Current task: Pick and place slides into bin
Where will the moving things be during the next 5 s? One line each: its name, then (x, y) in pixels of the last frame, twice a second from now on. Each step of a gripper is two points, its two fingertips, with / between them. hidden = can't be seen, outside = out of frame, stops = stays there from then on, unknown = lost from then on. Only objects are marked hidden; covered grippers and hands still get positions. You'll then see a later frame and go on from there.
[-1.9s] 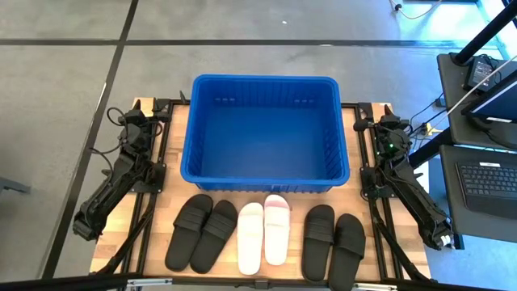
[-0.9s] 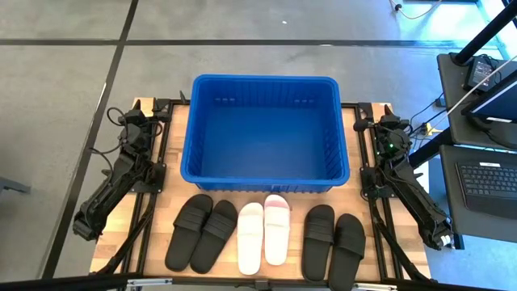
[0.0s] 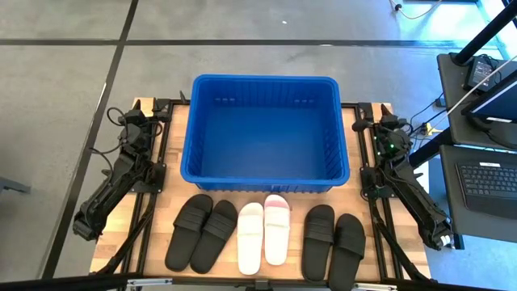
right gripper: (380, 105)/(384, 104) (365, 102)/(379, 94) (396, 91)/(411, 82) (371, 95)/(380, 80) (348, 105)/(352, 86) (332, 142)/(338, 117) (317, 179)/(324, 149) (324, 231)/(317, 204) (344, 249)/(325, 234) (352, 243)/(335, 236) (353, 238)/(340, 236)

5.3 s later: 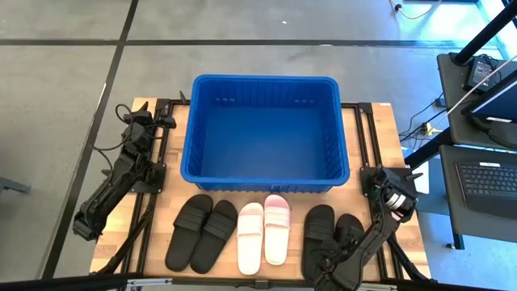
black slide sandal: (347, 251) (347, 258) (346, 264) (339, 249) (318, 173) (307, 129) (302, 119) (307, 128) (312, 131) (313, 128) (313, 125)
right gripper: (353, 236)/(343, 237) (350, 243)/(343, 243) (347, 251)/(343, 249) (336, 239)/(332, 236) (321, 167)/(318, 163) (309, 124)/(308, 120) (302, 114)/(302, 110) (306, 121)/(306, 117) (311, 124)/(311, 120) (312, 121)/(312, 117) (312, 118)/(312, 114)

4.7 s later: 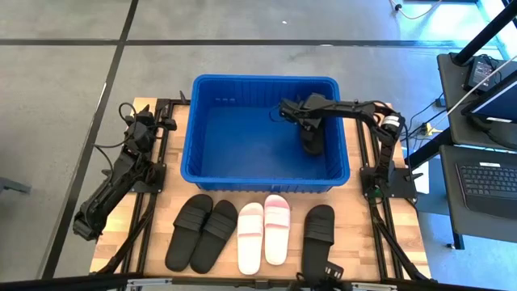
black slide sandal: (313, 125) (313, 124) (312, 126) (310, 129) (310, 133) (310, 136) stops
right gripper: (312, 119)/(312, 115) (312, 118)/(312, 114) (311, 119)/(311, 115) (310, 120)/(310, 116) (310, 123)/(310, 114) (309, 125)/(309, 113) (302, 123)/(303, 113) (302, 133)/(302, 128) (305, 135)/(305, 130) (296, 134)/(296, 129) (284, 133)/(284, 129)

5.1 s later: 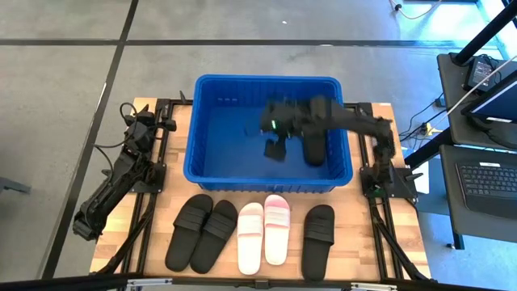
right gripper: (281, 133)/(281, 129) (303, 187)/(299, 184) (317, 225)/(312, 224) (318, 230)/(312, 226) (320, 235)/(313, 228) (321, 237)/(312, 227) (320, 237)/(311, 227) (320, 238)/(311, 227) stops

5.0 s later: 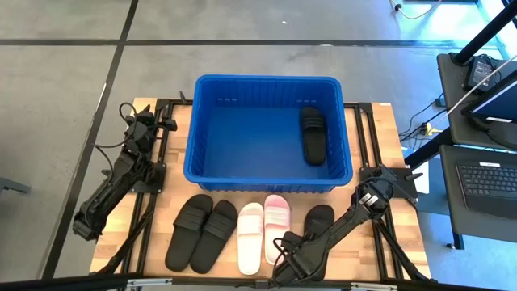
black slide sandal: (317, 242) (317, 242) (317, 242) (317, 242) (321, 239) (323, 236) (324, 235) (324, 235) (315, 245) (297, 262) (282, 245)
right gripper: (323, 241)/(313, 229) (323, 241)/(313, 229) (323, 242)/(313, 230) (323, 240)/(313, 230) (326, 230)/(322, 219) (328, 225)/(325, 216) (327, 224)/(324, 217) (326, 223)/(323, 219) (316, 232)/(313, 229) (295, 249)/(292, 246) (284, 235)/(281, 232)

